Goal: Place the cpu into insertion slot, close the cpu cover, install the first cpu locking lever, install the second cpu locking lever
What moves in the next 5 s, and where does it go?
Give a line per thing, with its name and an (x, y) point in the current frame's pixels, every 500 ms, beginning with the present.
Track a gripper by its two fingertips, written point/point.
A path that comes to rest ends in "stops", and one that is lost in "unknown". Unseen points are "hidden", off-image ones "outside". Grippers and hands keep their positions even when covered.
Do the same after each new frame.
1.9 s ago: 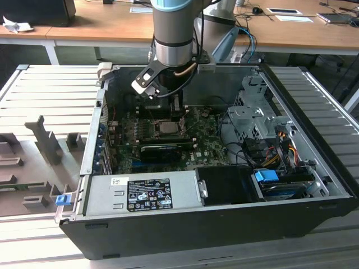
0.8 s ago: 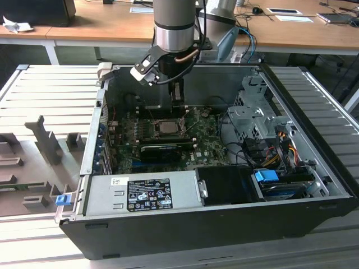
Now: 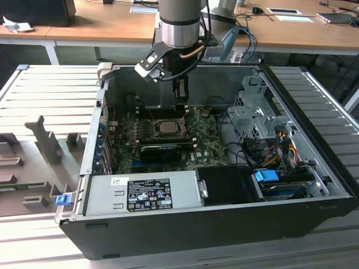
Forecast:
gripper: (182, 113)/(182, 113) (182, 112)/(182, 111) (183, 111)/(183, 111) (187, 111)/(187, 111) (191, 111)/(191, 110) (194, 110)/(194, 110) (198, 110)/(198, 110) (205, 110)/(205, 110) stops

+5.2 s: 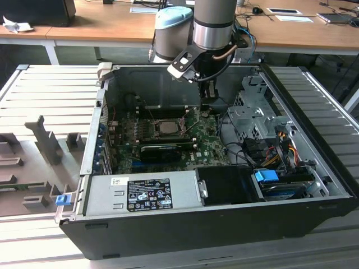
metal CPU socket cover: (190, 119) (190, 119) (190, 119) (188, 119) (185, 118) (183, 118) (177, 121) (171, 124) (170, 125) stops
gripper: (207, 113)/(207, 113) (209, 116)/(209, 116) (208, 118)/(208, 118) (202, 118)/(202, 118) (198, 119)/(198, 119) (195, 119)/(195, 119) (193, 119)/(193, 119) (190, 119)/(190, 119) (186, 121)/(186, 121) (183, 124)/(183, 124) (179, 126)/(179, 126)

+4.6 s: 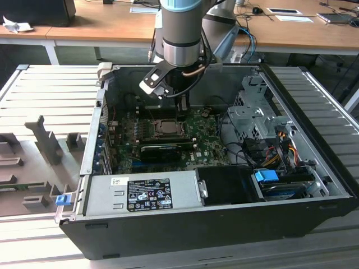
gripper: (182, 125)/(182, 124) (179, 126)/(179, 126) (177, 127)/(177, 127) (169, 129)/(169, 129) (166, 132)/(165, 131) (165, 133)/(165, 132) (165, 132)/(165, 132) (171, 131)/(170, 131) (174, 131)/(174, 130) stops

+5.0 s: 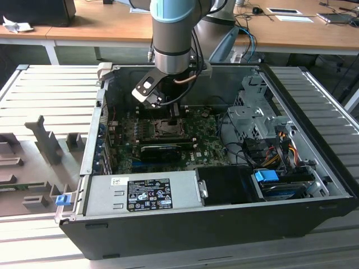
gripper: (174, 129)/(174, 129) (174, 128)/(174, 128) (174, 127)/(174, 127) (174, 126)/(174, 125) (174, 122)/(174, 122) (175, 114)/(175, 114) (175, 110)/(175, 110) stops

